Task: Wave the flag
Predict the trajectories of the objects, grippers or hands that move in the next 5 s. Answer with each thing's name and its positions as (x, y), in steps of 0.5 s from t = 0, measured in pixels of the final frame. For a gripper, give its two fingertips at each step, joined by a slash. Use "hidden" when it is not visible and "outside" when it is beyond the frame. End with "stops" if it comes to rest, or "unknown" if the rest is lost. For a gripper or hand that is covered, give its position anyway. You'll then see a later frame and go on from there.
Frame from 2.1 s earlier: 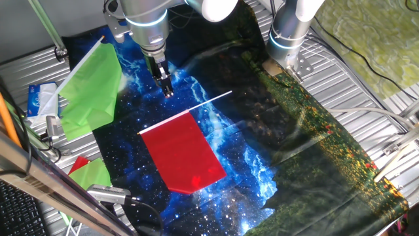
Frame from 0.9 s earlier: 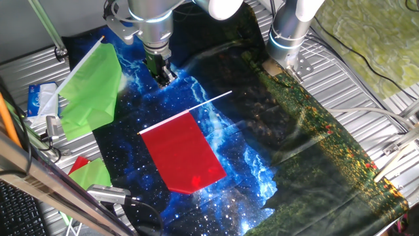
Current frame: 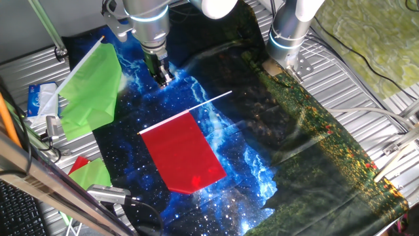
gripper: (162, 88)/(162, 88) (162, 87)/(162, 87) (161, 86)/(161, 86) (162, 86)/(162, 86) (162, 86)/(162, 86) (162, 86)/(162, 86) (162, 87)/(162, 87) (163, 86)/(163, 86) (166, 89)/(166, 89) (175, 97)/(173, 93) (184, 100)/(182, 96)

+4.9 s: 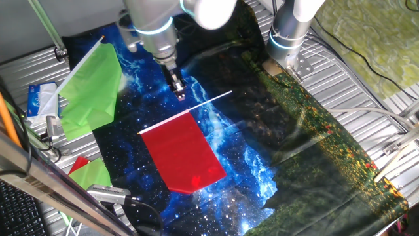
gripper: (183, 99)/(181, 96) (186, 100)/(184, 96) (187, 100)/(185, 96) (186, 98)/(186, 98) (187, 99)/(185, 96) (190, 102)/(188, 98) (198, 104)/(197, 101) (201, 104)/(200, 101) stops

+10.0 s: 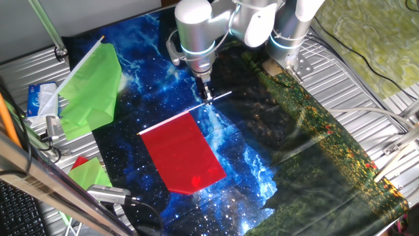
red flag on white stick: (183, 149) (177, 149) (175, 150) (175, 148) (174, 146) (172, 139) (170, 129) stops
gripper: (208, 105)/(206, 102) (207, 104)/(207, 103) (207, 104)/(207, 104) (207, 101)/(207, 101) (206, 99)/(206, 98) (205, 89)/(205, 89) (205, 79)/(205, 79) stops

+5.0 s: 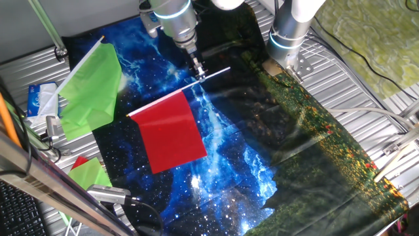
red flag on white stick: (172, 128) (170, 127) (170, 126) (171, 127) (170, 127) (170, 117) (169, 106) (168, 104) stops
gripper: (202, 80)/(202, 80) (203, 79)/(203, 79) (204, 78)/(203, 78) (202, 80)/(202, 79) (202, 78)/(202, 78) (202, 72)/(202, 72) (207, 62)/(207, 61) (209, 66)/(209, 65) stops

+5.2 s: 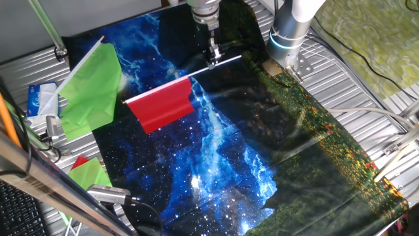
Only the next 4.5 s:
red flag on white stick: (168, 101) (166, 102) (165, 91) (165, 80) (164, 72) (160, 66) (158, 60) (164, 64) (184, 79) (205, 78)
gripper: (211, 67)/(210, 66) (210, 66)/(209, 65) (210, 44)/(209, 44) (218, 26)/(218, 26) (217, 22)/(216, 21) (205, 8)/(205, 8) (202, 5)/(202, 4) (200, 1)/(200, 1) outside outside

